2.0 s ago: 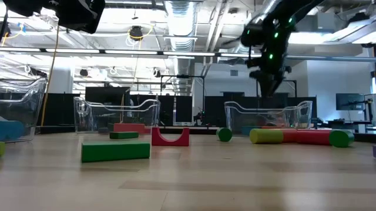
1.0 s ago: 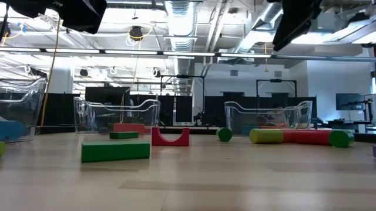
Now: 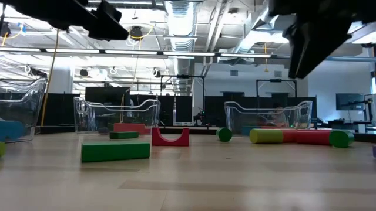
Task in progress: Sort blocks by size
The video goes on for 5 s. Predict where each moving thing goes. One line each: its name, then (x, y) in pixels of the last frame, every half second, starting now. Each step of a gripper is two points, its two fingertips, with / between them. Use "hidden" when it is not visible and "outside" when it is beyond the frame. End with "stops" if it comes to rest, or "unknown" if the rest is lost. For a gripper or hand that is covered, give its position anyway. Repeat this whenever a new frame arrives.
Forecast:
yellow cylinder block: (266, 136) (266, 136) (266, 136) (266, 136) (265, 136) (261, 136) (255, 123) (245, 91) (214, 60) (190, 30) (187, 24)
robot's left gripper: (126, 36)/(98, 24) (137, 81)/(112, 82) (142, 78)/(118, 79) (143, 77)/(119, 77) (147, 71)/(124, 69) (150, 65)/(128, 62) (150, 66)/(128, 62) (171, 42)/(161, 44) (183, 21)/(169, 25) (179, 22)/(162, 30) (183, 9)/(168, 17)
robot's right gripper: (300, 78)/(290, 78) (267, 93)/(263, 90) (267, 110)/(262, 109) (274, 124)/(268, 122) (275, 136)/(269, 132) (267, 138)/(262, 135) (270, 144)/(266, 142) (248, 92)/(244, 98) (214, 59)/(211, 70) (191, 26)/(188, 43) (184, 13)/(181, 32)

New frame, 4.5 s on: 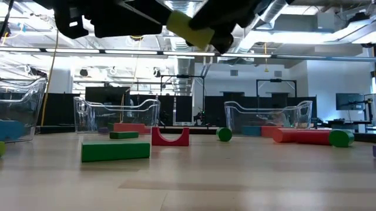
yellow cylinder block: (190, 30) (187, 24) (184, 19) (181, 13) (142, 11) (104, 10) (73, 8) hidden hidden hidden hidden
robot's left gripper: (179, 22)/(162, 30) (183, 9)/(168, 17) outside/(170, 5) outside/(173, 2) outside/(174, 2) outside/(150, 1) (64, 5)/outside outside outside outside (36, 22)/(4, 2)
robot's right gripper: (191, 26)/(188, 43) (184, 13)/(181, 32) (179, 5)/(176, 25) (178, 2)/(175, 22) (179, 2)/(175, 23) (193, 28)/(188, 49) (223, 56)/(214, 72) (225, 57)/(216, 74) (227, 55)/(218, 73) (229, 54)/(219, 72) (230, 53)/(220, 71)

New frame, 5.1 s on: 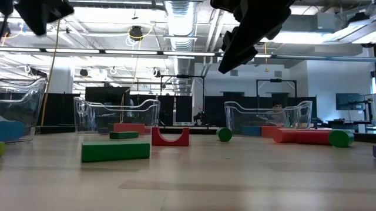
robot's left gripper: (41, 34)/(9, 15) (20, 94)/outside outside (29, 151)/outside (58, 144)/(24, 148) (41, 135)/outside (17, 141)/outside (6, 153)/outside (7, 156)/outside (34, 130)/(20, 130) (17, 124)/outside
robot's right gripper: (231, 52)/(221, 71) (271, 66)/(254, 84) (294, 62)/(270, 82) (314, 56)/(283, 79) (320, 56)/(287, 79) (314, 58)/(282, 79) (314, 59)/(282, 78) (317, 59)/(283, 77) (308, 61)/(277, 78) (297, 64)/(270, 80) (297, 64)/(269, 79)

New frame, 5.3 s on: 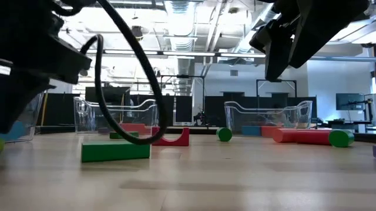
lime block with cartoon eyes: (1, 145) (10, 146) (61, 162) (61, 162) (61, 162) (62, 162) (63, 162) (83, 147) (105, 88) hidden hidden
long green rectangular block: (116, 151) (116, 151) (157, 150) stops
robot's left gripper: outside (27, 138)/outside (67, 123)/(49, 126) (80, 110)/(44, 110) (93, 112)/(53, 113) (91, 142)/(50, 146) (89, 160)/(49, 164) (84, 158)/(59, 161) (110, 69)/(93, 67) outside outside
robot's right gripper: (296, 64)/(269, 79) (293, 62)/(267, 78) (292, 61)/(265, 77) (298, 73)/(271, 87) (303, 74)/(276, 88) (297, 74)/(272, 89) (297, 74)/(272, 89) (297, 75)/(273, 89) (275, 74)/(255, 84) outside/(181, 6) outside

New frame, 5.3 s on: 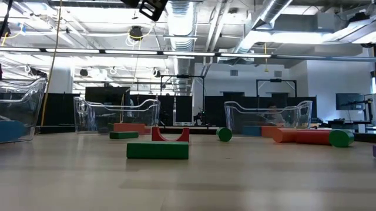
lime block with cartoon eyes: hidden hidden hidden hidden hidden hidden (151, 1) (151, 1) (151, 1) (150, 3) (149, 13)
robot's left gripper: outside outside outside outside outside outside (157, 5)/outside (165, 2)/outside (163, 8)/(159, 7) (162, 9)/(160, 9) (157, 18)/(155, 18)

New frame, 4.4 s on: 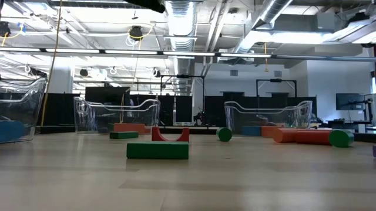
lime block with cartoon eyes: (150, 1) (149, 11) (148, 22) (139, 47) (129, 76) (123, 99) (120, 121) (119, 127) stops
robot's left gripper: (162, 9)/(160, 9) (159, 14)/(158, 13) (148, 35)/(147, 35) (133, 58)/(132, 59) (121, 84)/(121, 84) (112, 106)/(113, 107) (110, 110)/(110, 110) (113, 97)/(114, 98) (120, 69)/(120, 68) (121, 51)/(118, 47) (122, 53)/(114, 47)
robot's right gripper: outside outside outside/(178, 5) (182, 30)/(189, 33) (189, 35)/(195, 38) (192, 33)/(197, 37) (196, 34)/(201, 38) (196, 34)/(201, 38) (197, 36)/(203, 40) (199, 43)/(204, 45) (202, 47)/(206, 48)

